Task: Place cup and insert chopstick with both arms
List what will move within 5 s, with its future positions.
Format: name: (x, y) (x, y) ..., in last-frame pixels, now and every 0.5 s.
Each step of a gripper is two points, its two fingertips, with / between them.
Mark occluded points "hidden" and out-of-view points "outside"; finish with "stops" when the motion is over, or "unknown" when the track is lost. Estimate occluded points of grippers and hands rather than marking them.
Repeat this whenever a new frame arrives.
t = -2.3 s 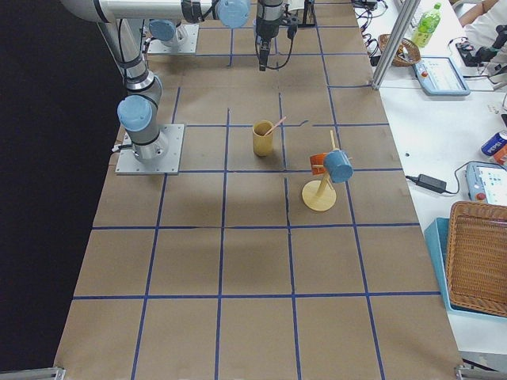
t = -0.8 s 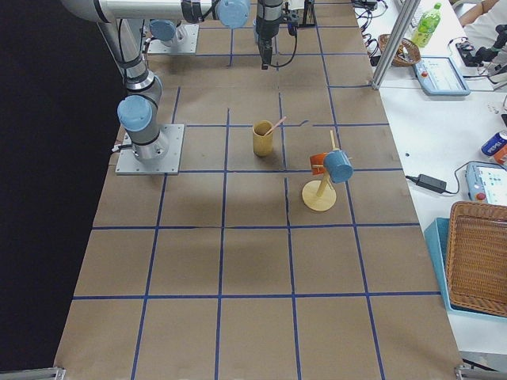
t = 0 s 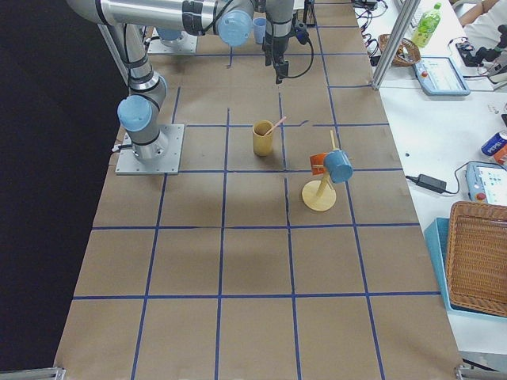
light blue cup: (259, 30) (259, 30) (259, 30) (259, 30) (259, 30) (258, 30) (258, 30) (266, 29) (274, 29) hidden hidden
robot's left gripper: outside (267, 4)/(269, 12) (263, 15)/(264, 23) (261, 14)/(263, 22) (259, 13)/(260, 21) (257, 17)/(258, 24) (257, 22)/(257, 24) (260, 18)/(260, 18) (272, 21)/(272, 22) (281, 42)/(281, 43) (280, 61)/(280, 62)
robot's right gripper: (270, 79)/(285, 94) (273, 97)/(296, 103) (276, 114)/(299, 111) (268, 122)/(290, 118) (278, 123)/(296, 112) (285, 126)/(299, 113) (275, 126)/(289, 114) (275, 127)/(286, 117) (275, 128)/(284, 119) (277, 125)/(281, 121) (279, 123)/(280, 122)

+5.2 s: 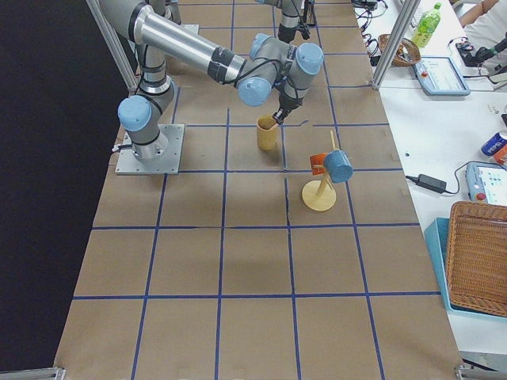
pink chopstick: (275, 124) (273, 121) (275, 112) (283, 88) (290, 64) (289, 44) (288, 34) (288, 44) (286, 54) (284, 65) (283, 72)
robot's left gripper: (280, 65)/(280, 65) (279, 66)/(279, 68) (279, 46)/(282, 56) (275, 9)/(280, 17) outside outside stops
robot's right gripper: (279, 123)/(280, 121) (277, 120)/(278, 118) (277, 113)/(279, 112) (287, 95)/(289, 94) (292, 56)/(295, 55) (290, 29)/(293, 29) (285, 27)/(288, 27) (287, 35)/(290, 35) (286, 39)/(289, 40) (283, 43)/(285, 43) (276, 41)/(290, 45)

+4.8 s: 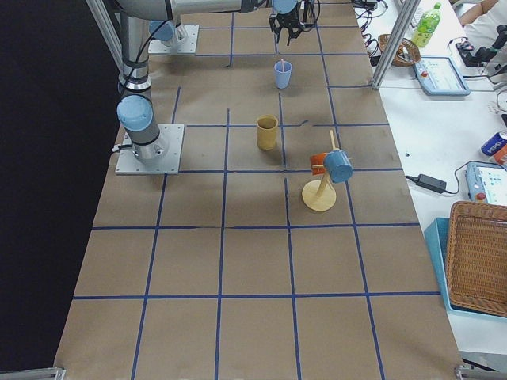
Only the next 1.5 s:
robot's right gripper: (279, 43)/(287, 45) (275, 36)/(295, 42) (284, 36)/(305, 43) (285, 45)/(301, 58)

